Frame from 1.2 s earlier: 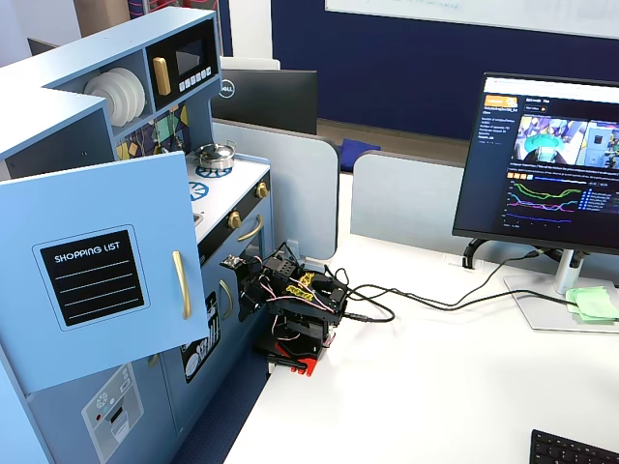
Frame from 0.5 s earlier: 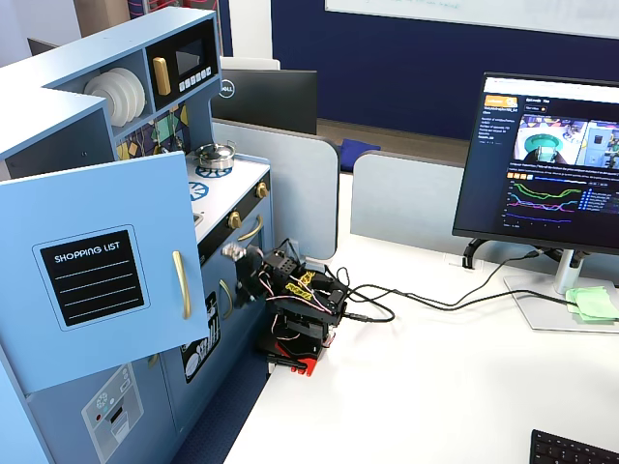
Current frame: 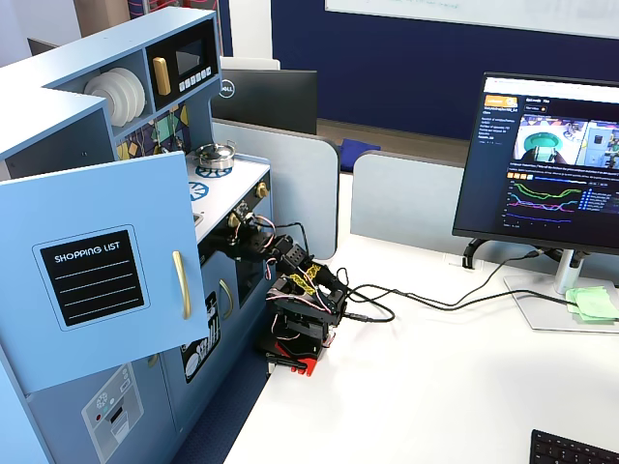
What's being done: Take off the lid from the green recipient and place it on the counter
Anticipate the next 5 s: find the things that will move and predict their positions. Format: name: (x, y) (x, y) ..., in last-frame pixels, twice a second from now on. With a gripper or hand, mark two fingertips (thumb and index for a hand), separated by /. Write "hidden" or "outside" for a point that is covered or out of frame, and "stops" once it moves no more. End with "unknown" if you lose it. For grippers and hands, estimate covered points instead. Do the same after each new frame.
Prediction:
green lid: hidden hidden hidden hidden hidden hidden hidden hidden (189, 161) (198, 181) (200, 192)
black robot gripper: (197, 249)/(199, 254) (199, 204)/(192, 214) (186, 190)/(179, 202) (175, 188)/(168, 201) (169, 191)/(164, 202) (168, 193)/(163, 202) (168, 195)/(164, 200) (183, 180)/(178, 184) (197, 164)/(192, 167) (207, 185)/(202, 187) (210, 195)/(204, 197)
human hand: outside outside outside outside (617, 331)/(610, 355) (617, 332)/(607, 358) (617, 334)/(602, 364) outside outside (605, 323)/(589, 361) (589, 329)/(575, 369)

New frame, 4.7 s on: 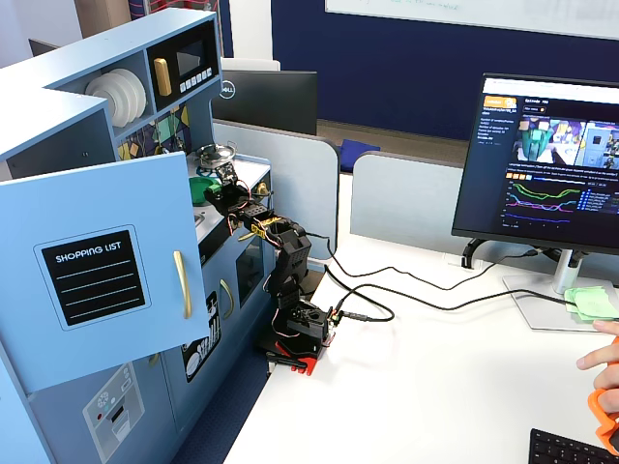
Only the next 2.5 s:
black robot gripper: (209, 192)/(204, 194) (210, 196)/(204, 198) (210, 189)/(193, 192) (211, 241)/(210, 244) (216, 290)/(220, 293) (235, 317)/(239, 320)

